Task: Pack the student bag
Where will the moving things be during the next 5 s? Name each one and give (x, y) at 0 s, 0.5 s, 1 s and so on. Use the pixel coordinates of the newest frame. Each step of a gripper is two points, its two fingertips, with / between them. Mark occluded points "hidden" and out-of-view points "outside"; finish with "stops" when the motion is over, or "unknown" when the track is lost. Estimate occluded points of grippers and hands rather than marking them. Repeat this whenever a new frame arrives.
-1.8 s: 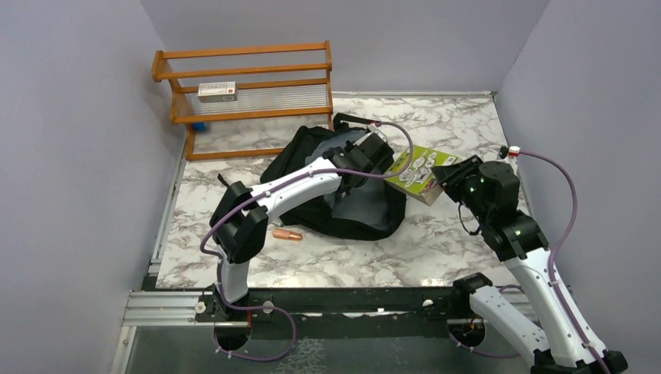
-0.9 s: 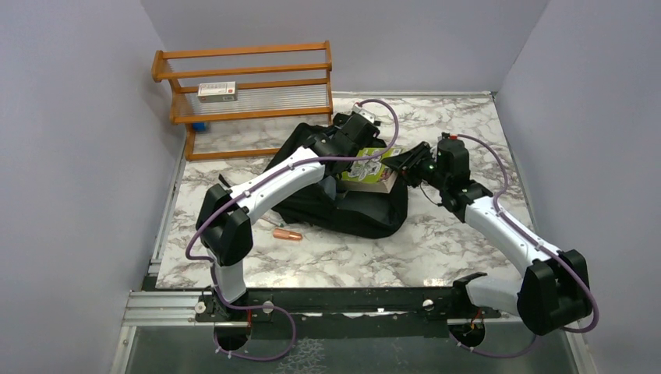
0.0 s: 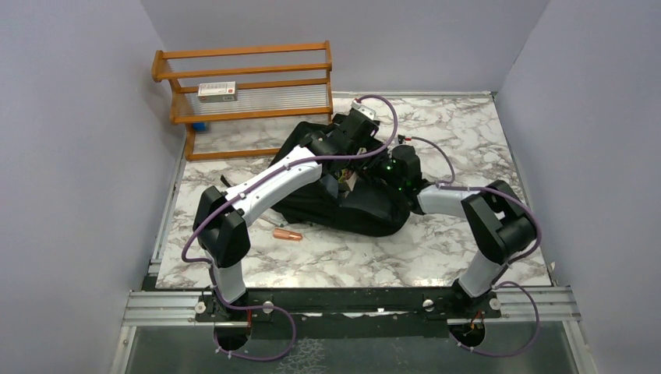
left gripper: (340, 162)/(336, 159) (341, 162)/(337, 159) (339, 165)/(335, 162) (341, 161)/(337, 160) (343, 157)/(339, 157) (327, 163)/(323, 164) (312, 169)/(308, 170) (308, 175)/(304, 176) (309, 177)/(305, 178) (311, 179)/(307, 180) (328, 183)/(322, 183)
right gripper: (354, 165)/(359, 174) (349, 162)/(353, 170) (348, 162)/(352, 173) (366, 163)/(370, 174) (383, 163)/(387, 175) (381, 171)/(385, 181) (379, 178)/(383, 188) (390, 179)/(394, 189) (402, 177)/(406, 187) (414, 176)/(417, 185) (395, 174)/(400, 183)

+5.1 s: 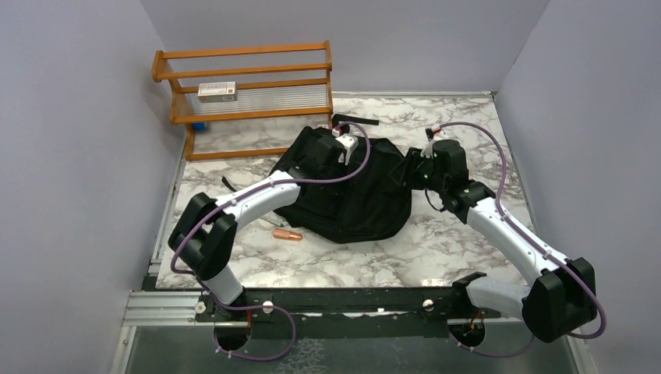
left gripper: (332, 184)/(325, 184) (334, 174)/(329, 174) (337, 163)/(333, 164) (333, 162)/(329, 163) (330, 162)/(326, 163) (329, 166)/(324, 167) (329, 173)/(325, 174) (329, 180)/(325, 181) stops
right gripper: (391, 174)/(397, 183) (388, 181)/(394, 190) (384, 189)/(391, 196) (382, 187)/(390, 195) (353, 209)/(358, 216) (342, 204)/(348, 211) (350, 176)/(357, 183) (358, 148)/(365, 155) (363, 139)/(370, 145) stops

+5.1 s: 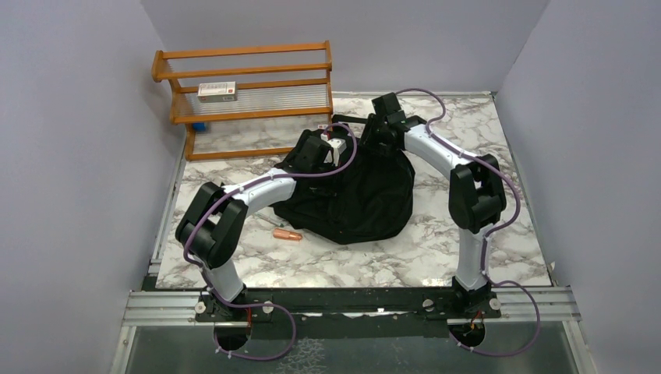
left gripper: (330, 183)/(326, 184) (330, 183)/(326, 184) (331, 183)/(327, 184) (333, 181)/(328, 182) (348, 148)/(344, 151) (363, 145)/(360, 148) (367, 147)/(364, 150) (372, 148)/(369, 151) (375, 149)/(372, 152) (365, 143)/(362, 146) (354, 136)/(351, 140)
right gripper: (362, 144)/(369, 148) (368, 147)/(372, 149) (379, 148)/(382, 150) (390, 149)/(393, 151) (384, 143)/(387, 145) (381, 141)/(384, 143) (385, 144)/(388, 146) (389, 147)/(392, 149) (394, 151)/(397, 153) (400, 160)/(402, 163) (405, 169)/(408, 172)

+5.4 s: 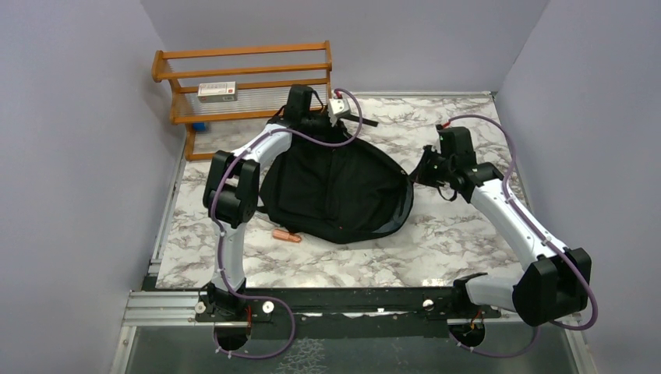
left gripper: (346, 131)/(343, 134) (366, 142)/(362, 145) (389, 156)/(385, 159) (393, 159)/(388, 163) (393, 161)/(388, 164) (393, 163)/(388, 166) (393, 164)/(388, 168) (393, 166)/(388, 169) stops
right gripper: (410, 177)/(412, 180) (407, 165)/(409, 168) (404, 155)/(407, 158) (403, 154)/(406, 157) (403, 153)/(406, 156) stops

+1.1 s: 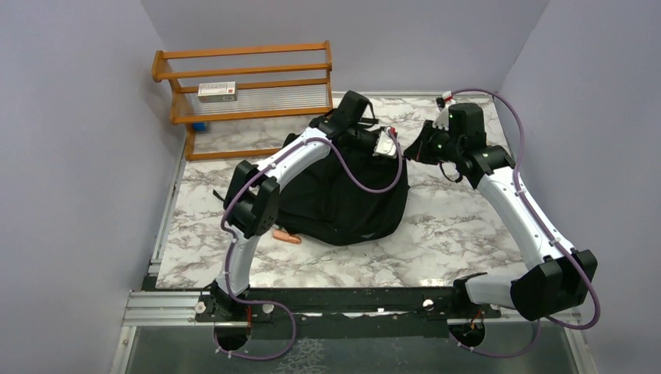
left gripper: (393, 158)/(388, 161) (393, 160)/(388, 163) (393, 161)/(388, 164) (393, 163)/(388, 166) (393, 164)/(388, 168) (393, 166)/(388, 169) (393, 168)/(388, 171) (393, 169)/(388, 173) stops

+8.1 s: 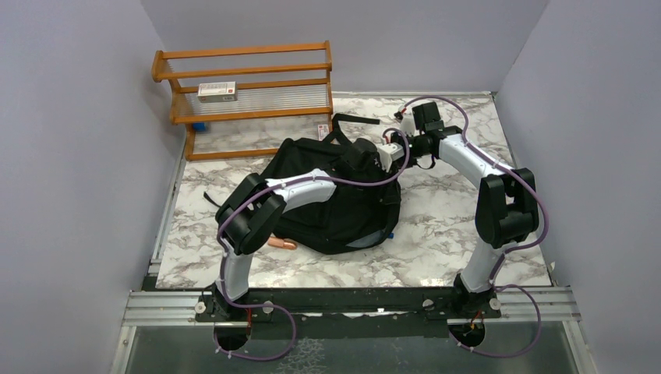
left gripper: (393, 184)/(388, 188) (392, 188)/(387, 192) (391, 192)/(386, 196) (391, 195)/(384, 199) (390, 199)/(383, 203) (389, 203)/(382, 207) (388, 207)/(380, 211) (387, 211)/(379, 215) (386, 214)/(377, 218) (385, 218)/(376, 222) (384, 222)/(375, 226)

